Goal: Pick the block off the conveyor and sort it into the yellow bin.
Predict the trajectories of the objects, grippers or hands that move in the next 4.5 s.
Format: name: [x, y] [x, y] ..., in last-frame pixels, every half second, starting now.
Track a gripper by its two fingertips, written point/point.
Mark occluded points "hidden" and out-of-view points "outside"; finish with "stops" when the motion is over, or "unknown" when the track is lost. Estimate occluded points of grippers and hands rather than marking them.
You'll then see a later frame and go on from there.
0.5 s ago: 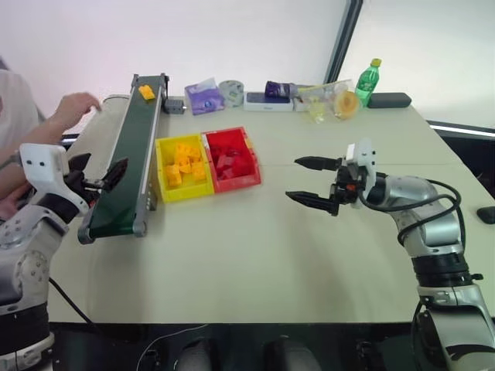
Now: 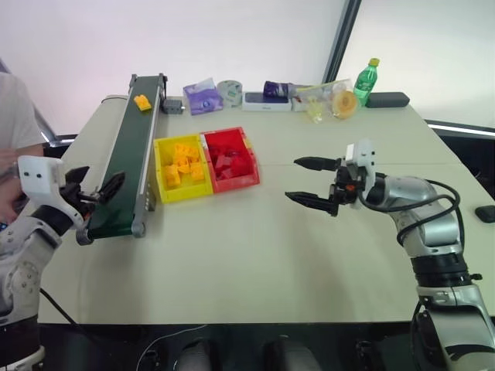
yellow toy block: [142, 103] [140, 114] [138, 126] [137, 139] [131, 154] [127, 169] [140, 162] [165, 147] [178, 161] [192, 174]
left gripper: [89, 166]/[125, 172] [90, 168]/[125, 176] [90, 170]/[126, 181] [86, 159]/[124, 163] [99, 153]/[135, 156] [113, 167]/[142, 168] [131, 160]/[149, 161] [143, 142]/[164, 143] [124, 147]/[151, 152] [106, 151]/[137, 160]

